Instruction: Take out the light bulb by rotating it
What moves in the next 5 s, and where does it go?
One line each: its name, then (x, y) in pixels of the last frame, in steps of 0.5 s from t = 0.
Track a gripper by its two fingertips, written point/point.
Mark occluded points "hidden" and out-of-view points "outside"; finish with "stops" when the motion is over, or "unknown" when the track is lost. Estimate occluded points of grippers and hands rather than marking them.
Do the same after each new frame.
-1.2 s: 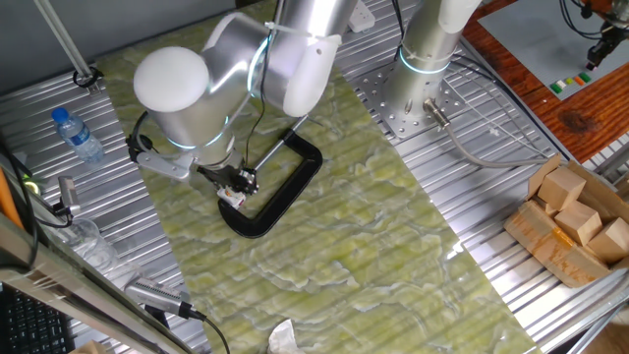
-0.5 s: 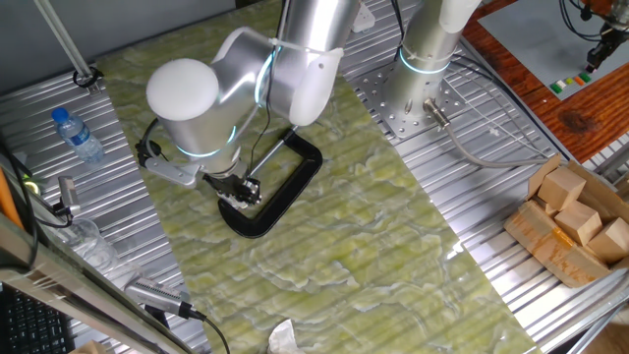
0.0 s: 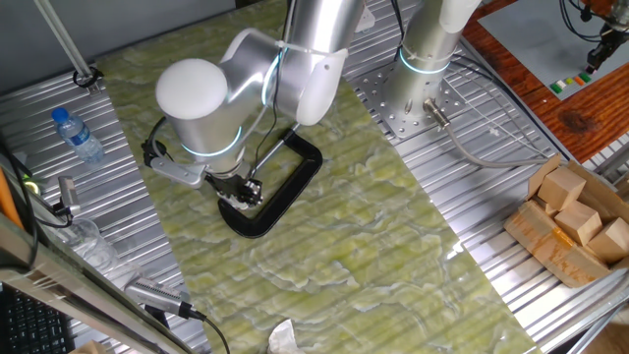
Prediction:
black robot gripper: (255, 199)/(233, 193) (257, 201)/(234, 193) (258, 204)/(236, 193) (257, 207)/(237, 193) (257, 208)/(238, 193) (257, 208)/(238, 193) (258, 211)/(241, 196) stops

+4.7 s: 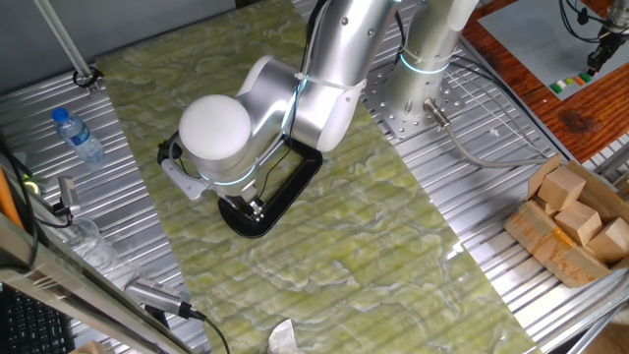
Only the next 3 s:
white light bulb: (249, 198) (250, 198) (259, 198) (268, 198) (267, 190) (265, 183) (264, 180)
black robot gripper: (259, 215)/(242, 199) (260, 216)/(242, 199) (261, 217)/(240, 197) (261, 217)/(239, 195) (257, 212)/(236, 189) (253, 207)/(232, 183) (252, 205)/(231, 181)

